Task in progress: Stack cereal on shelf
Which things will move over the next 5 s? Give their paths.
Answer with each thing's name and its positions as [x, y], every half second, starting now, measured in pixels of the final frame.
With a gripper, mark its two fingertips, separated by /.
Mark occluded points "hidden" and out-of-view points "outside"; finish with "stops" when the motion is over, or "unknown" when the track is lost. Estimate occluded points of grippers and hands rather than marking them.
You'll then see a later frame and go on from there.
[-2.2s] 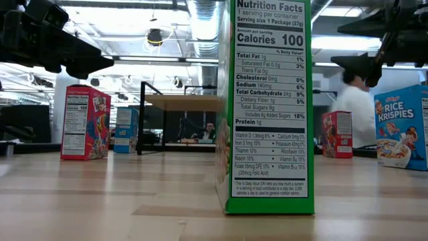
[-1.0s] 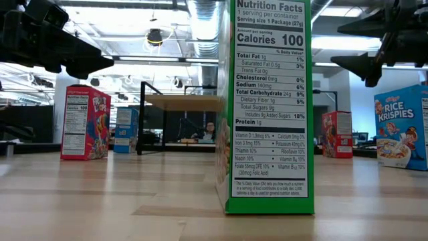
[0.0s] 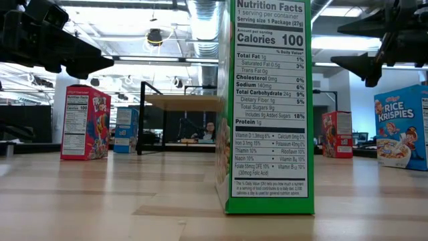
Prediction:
robot's right gripper: [332, 34]/[327, 63] [332, 34]/[327, 63] [331, 34]/[327, 63] [331, 35]/[327, 64] [333, 23]/[328, 54] outside/[334, 17] outside/[328, 6] outside/[342, 19] [325, 15]/[346, 28] [318, 27]/[341, 37] [320, 65]/[347, 70]

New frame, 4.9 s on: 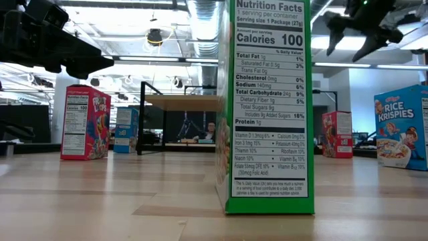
red Froot Loops cereal box: [337, 135] [337, 135] [337, 135] [337, 135] [337, 135] [337, 135] [338, 135] [339, 129] [341, 118] [333, 91] [321, 65]
robot's right gripper: [322, 59]/[348, 65] [317, 85]/[344, 87] [324, 107]/[352, 104] [327, 120]/[354, 116] [330, 124]/[350, 120] [330, 124]/[349, 121] [332, 124]/[348, 121] [333, 122]/[348, 119] [337, 104]/[353, 103] [335, 83]/[351, 85] [320, 50]/[334, 55]

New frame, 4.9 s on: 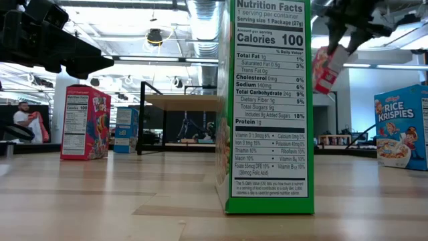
red Froot Loops cereal box: [326, 69] [299, 52] hidden hidden hidden hidden hidden hidden hidden hidden hidden
robot's right gripper: [323, 56]/[337, 60] [298, 30]/[308, 35] [280, 40]/[286, 41] [276, 56]/[278, 56] [277, 68]/[277, 67] [276, 71]/[276, 72] [278, 73]/[277, 73] [278, 73]/[277, 73] [278, 73]/[278, 74] [280, 74]/[280, 75] [282, 74]/[282, 74]

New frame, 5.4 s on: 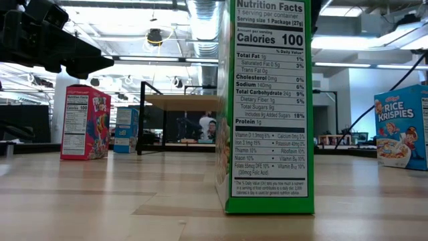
robot's right gripper: [289, 63]/[292, 64] [290, 54]/[293, 61] [291, 65]/[298, 72] [271, 78]/[279, 83] [264, 86]/[275, 88] [267, 89]/[278, 91] [265, 87]/[277, 90] [262, 83]/[275, 89] [267, 81]/[281, 85] [265, 78]/[280, 86] [256, 47]/[270, 56]

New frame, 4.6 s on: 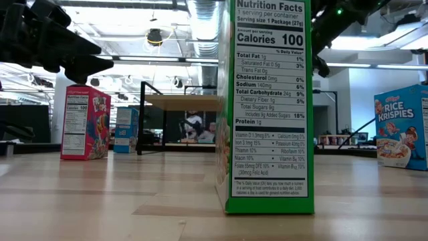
robot's right gripper: [262, 74]/[277, 82] [257, 44]/[271, 54] [268, 63]/[283, 71] [265, 85]/[281, 90] [263, 92]/[279, 96] [258, 92]/[275, 98] [251, 85]/[266, 92] [249, 83]/[264, 90] [248, 82]/[264, 90] [251, 85]/[266, 92] [253, 88]/[269, 94]

